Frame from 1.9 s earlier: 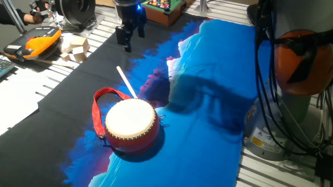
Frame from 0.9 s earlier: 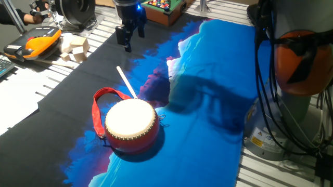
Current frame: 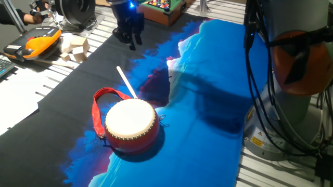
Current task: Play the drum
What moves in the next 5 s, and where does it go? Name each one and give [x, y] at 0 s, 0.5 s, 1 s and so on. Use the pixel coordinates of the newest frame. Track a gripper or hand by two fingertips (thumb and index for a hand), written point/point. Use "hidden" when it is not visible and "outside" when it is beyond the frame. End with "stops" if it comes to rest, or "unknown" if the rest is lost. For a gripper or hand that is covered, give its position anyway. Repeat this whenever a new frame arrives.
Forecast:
human hand: [43, 15]/[47, 5] [43, 15]/[47, 5] [41, 12]/[47, 4] [35, 8]/[42, 2] outside outside outside outside outside outside outside
gripper: [133, 49]/[140, 43] [136, 47]/[137, 46] [137, 46]/[137, 46] [136, 46]/[136, 46] [137, 46]/[137, 46] [136, 46]/[136, 46] [136, 46]/[136, 46] [130, 48]/[130, 48] stops

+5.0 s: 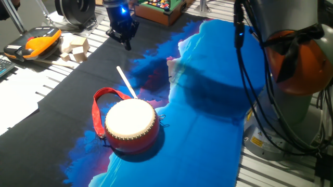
gripper: [128, 48]/[128, 48] [122, 46]/[123, 45] [116, 48]/[123, 46] [115, 54]/[121, 52] [115, 60]/[121, 58] [115, 64]/[120, 62] [116, 66]/[122, 64] [116, 68]/[122, 66] [117, 69]/[123, 67] [117, 71]/[123, 69] [118, 72]/[124, 70]

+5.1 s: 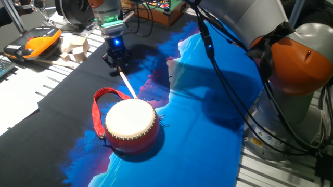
wooden drumstick: [127, 83] [130, 82] [128, 79] [126, 76] [126, 74] [127, 71] [127, 71] [130, 71] [128, 71] [124, 77] [123, 87]
gripper: [118, 72]/[124, 70] [120, 72]/[124, 70] [119, 69]/[122, 69] [118, 65]/[121, 64] [117, 60]/[121, 60] [118, 56]/[122, 55] [120, 56]/[124, 56] [121, 56]/[124, 56] [120, 56]/[124, 56] [115, 61]/[119, 61] [114, 73]/[118, 73]

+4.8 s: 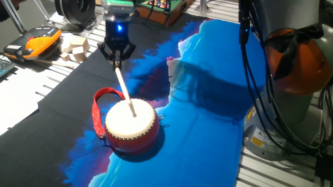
wooden drumstick: [123, 85] [123, 92] [123, 93] [123, 93] [123, 94] [127, 92] [133, 87] [136, 84] [135, 94] [140, 97] [141, 98]
gripper: [115, 68]/[119, 68] [114, 74]/[118, 74] [114, 74]/[118, 74] [113, 75]/[117, 75] [113, 76]/[117, 75] [113, 76]/[117, 75] [115, 74]/[119, 72] [118, 73]/[121, 71] [116, 74]/[122, 70] [117, 70]/[122, 67] [122, 63]/[122, 63]

